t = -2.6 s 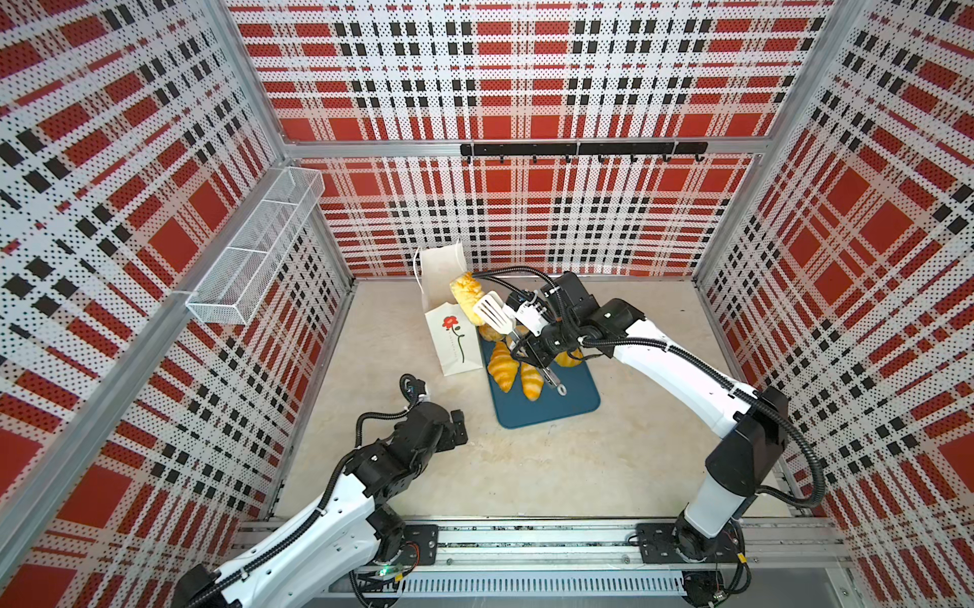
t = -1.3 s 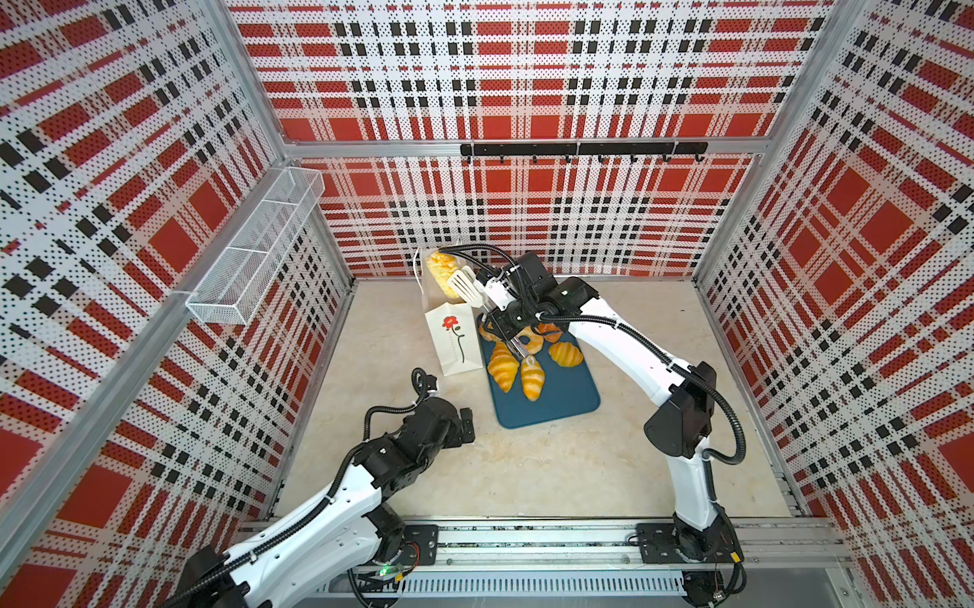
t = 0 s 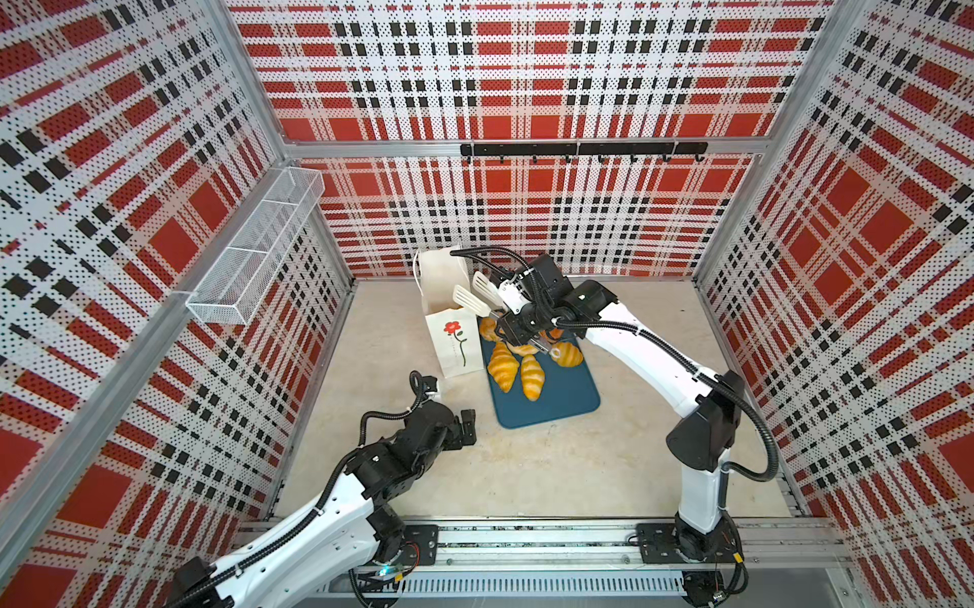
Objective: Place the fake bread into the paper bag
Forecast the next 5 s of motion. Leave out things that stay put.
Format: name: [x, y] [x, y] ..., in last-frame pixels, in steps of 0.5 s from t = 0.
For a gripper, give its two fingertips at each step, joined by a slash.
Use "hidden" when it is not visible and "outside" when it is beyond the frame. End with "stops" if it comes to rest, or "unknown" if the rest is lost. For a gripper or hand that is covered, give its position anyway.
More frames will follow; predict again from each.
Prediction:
robot's left gripper: [435, 417]/[473, 414] [454, 401]/[490, 401] [480, 389]/[515, 393] [480, 393]/[515, 396] [477, 402]/[510, 404] [474, 406]/[507, 407] [468, 408]/[502, 409] stops
robot's right gripper: [497, 332]/[510, 321] [531, 356]/[544, 345] [567, 385]/[581, 377] [591, 399]/[608, 390] [595, 400]/[611, 388] [594, 391]/[609, 378] [593, 400]/[608, 388] [598, 396]/[614, 383] stops

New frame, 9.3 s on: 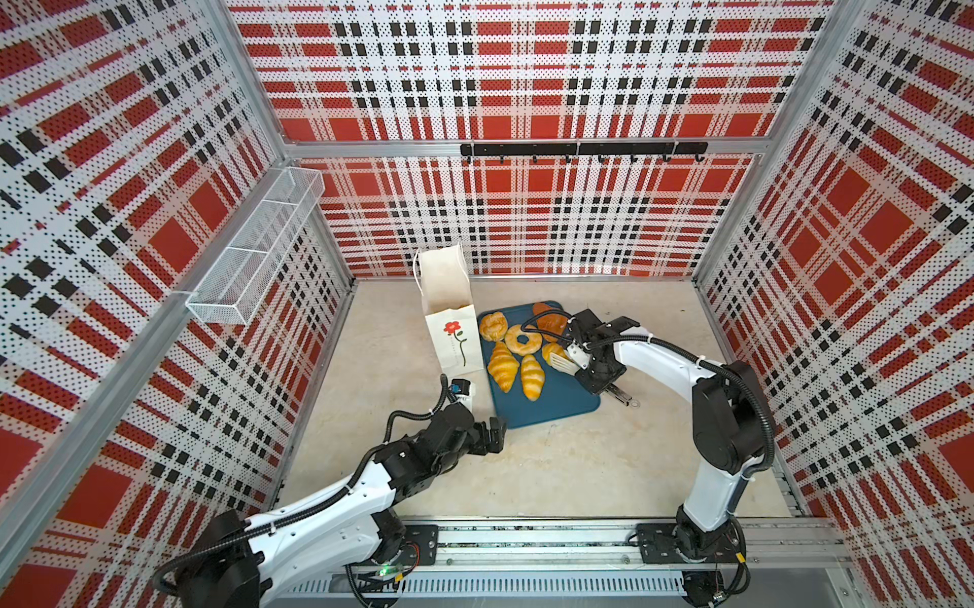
oval yellow bread roll: [557, 354] [556, 354] [547, 353] [533, 357] [518, 348] [504, 338] [490, 328] [468, 307] [449, 286] [443, 277] hidden
robot's left gripper: [471, 419]/[506, 421] [468, 419]/[504, 422] [467, 412]/[503, 416] [451, 403]/[488, 404] [437, 395]/[475, 392] [427, 386]/[466, 383] [415, 379]/[454, 374] [409, 376]/[448, 369] stops
robot's right gripper: [593, 389]/[601, 382] [593, 393]/[601, 386] [581, 396]/[589, 389] [566, 398]/[574, 392] [556, 399]/[564, 393] [549, 394]/[557, 387] [530, 377]/[537, 369] [506, 357]/[514, 350] [488, 337]/[496, 330] [479, 324]/[488, 317] [478, 323]/[494, 310]

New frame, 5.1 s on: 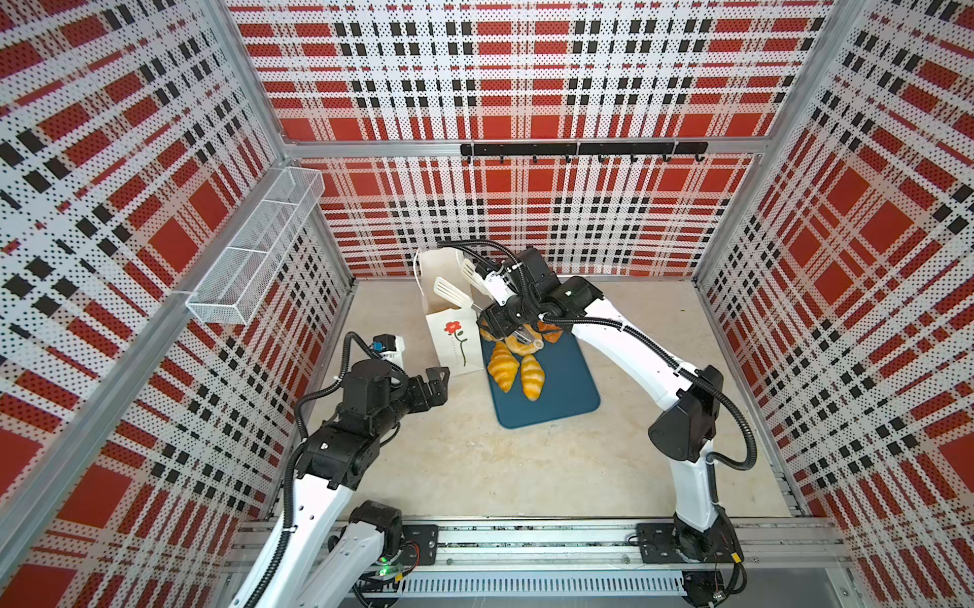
robot's left gripper: [409, 378]/[447, 371] [410, 384]/[448, 377] [427, 390]/[466, 390] [436, 403]/[475, 404] [444, 417]/[483, 420] [449, 422]/[488, 426] [451, 422]/[490, 428] [456, 425]/[495, 431] [466, 427]/[505, 433] [476, 430]/[514, 438] [483, 423]/[521, 432]
robot's right gripper: [478, 324]/[495, 310] [496, 338]/[512, 324] [522, 356]/[539, 343] [548, 391]/[566, 380] [554, 419]/[573, 409] [549, 427]/[568, 417] [558, 425]/[576, 415] [578, 421]/[596, 411] [579, 419]/[598, 407] [578, 416]/[597, 404] [574, 410]/[593, 398]

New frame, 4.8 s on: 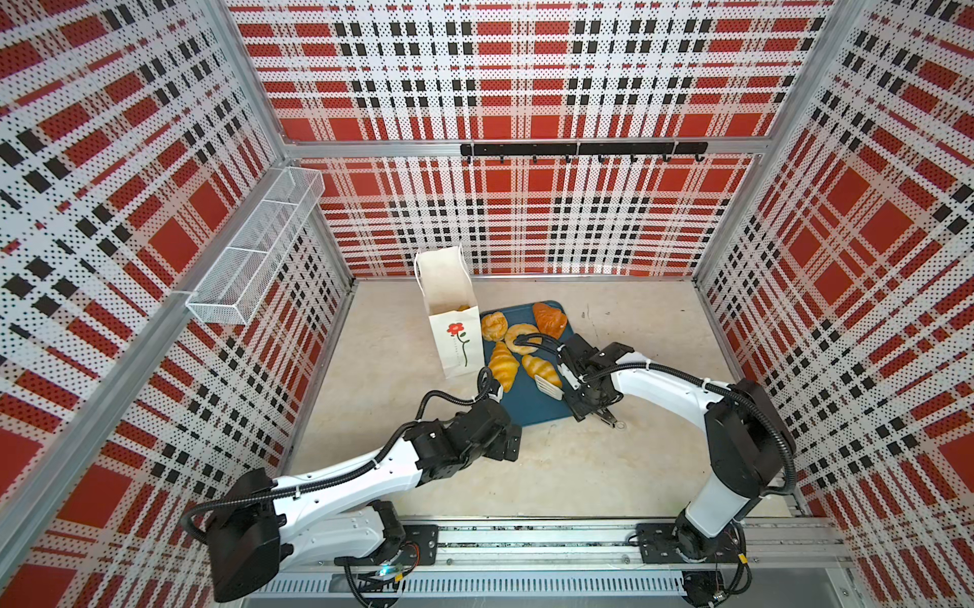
striped yellow croissant: [542, 371] [542, 371] [542, 369] [542, 369] [541, 369] [537, 364] [530, 356] [523, 350] [513, 341] [499, 328] [479, 316]
robot's left gripper: [482, 424]/[520, 434] [482, 423]/[520, 433] [479, 420]/[518, 431] [474, 413]/[513, 423] [469, 406]/[507, 415] [461, 399]/[500, 408] [454, 391]/[493, 400] [446, 383]/[485, 392] [438, 373]/[478, 381] [429, 368]/[469, 373] [414, 364]/[455, 365]
robot's right gripper: [576, 412]/[595, 400] [573, 409]/[592, 397] [580, 408]/[594, 398] [582, 406]/[593, 399] [583, 407]/[593, 401] [581, 406]/[591, 400] [574, 403]/[584, 397] [566, 401]/[576, 395] [557, 396]/[567, 391] [545, 386]/[555, 379] [523, 375]/[533, 369]

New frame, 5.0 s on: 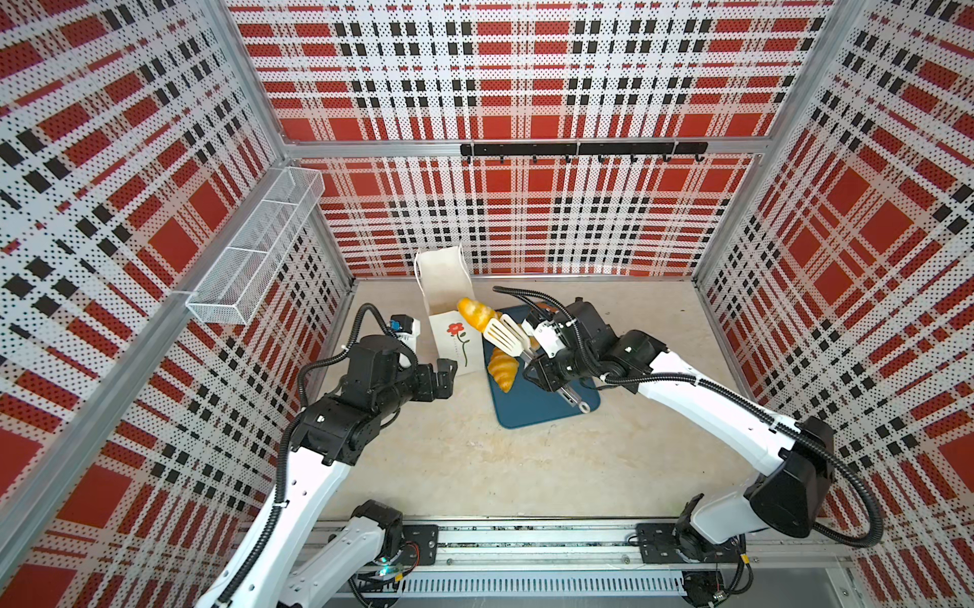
striped yellow croissant: [479, 316] [462, 298] [444, 281] [440, 275] [441, 282] [441, 311] [441, 301] stops
robot's left gripper: [414, 364]/[455, 365] [403, 365]/[445, 363] [404, 366]/[446, 364] [407, 370]/[447, 369] [406, 372]/[447, 370] [405, 374]/[446, 373] [403, 380]/[444, 376] [418, 389]/[458, 388] [424, 400]/[463, 396] [432, 413]/[470, 409] [432, 412]/[470, 408]
robot's right gripper: [523, 375]/[533, 369] [501, 358]/[511, 353] [484, 344]/[494, 339] [480, 334]/[491, 329] [481, 335]/[497, 328] [484, 334]/[501, 326] [517, 345]/[535, 336] [537, 374]/[556, 365] [542, 406]/[561, 396] [535, 418]/[553, 408] [532, 415]/[547, 407]

